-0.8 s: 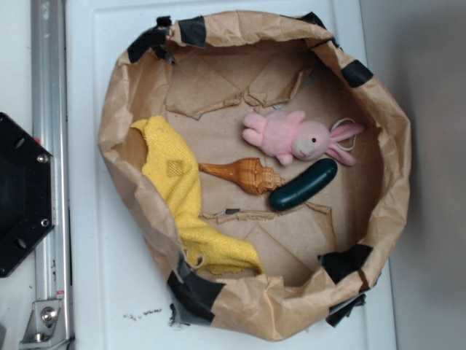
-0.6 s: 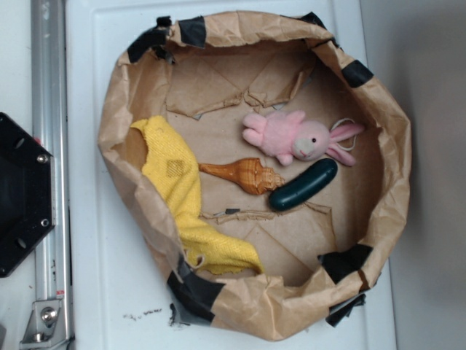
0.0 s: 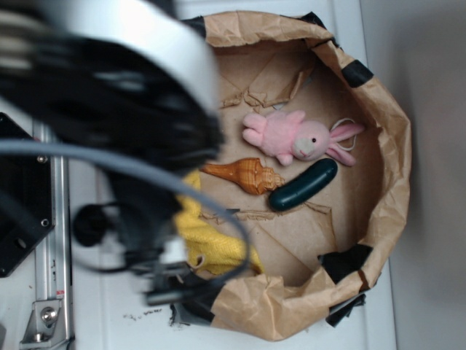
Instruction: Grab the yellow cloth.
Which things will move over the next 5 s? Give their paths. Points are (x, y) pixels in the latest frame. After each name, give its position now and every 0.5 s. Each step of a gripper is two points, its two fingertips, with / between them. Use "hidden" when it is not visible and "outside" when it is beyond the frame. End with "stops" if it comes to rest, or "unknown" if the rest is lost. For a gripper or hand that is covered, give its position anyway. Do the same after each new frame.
yellow cloth: (186, 204) (187, 205) (192, 210) (195, 213) (192, 209) (189, 206) (189, 206) (191, 206) (202, 208) (205, 209) (202, 205)
robot gripper: (127, 179)/(178, 179) (229, 198)/(279, 199) (188, 222)/(237, 226) (205, 211)/(221, 210) (213, 171)/(227, 168) (220, 148)/(245, 143) (200, 164)/(251, 159) (198, 200)/(247, 202) (209, 216)/(246, 218) (217, 219)/(239, 221) (219, 212)/(231, 214)

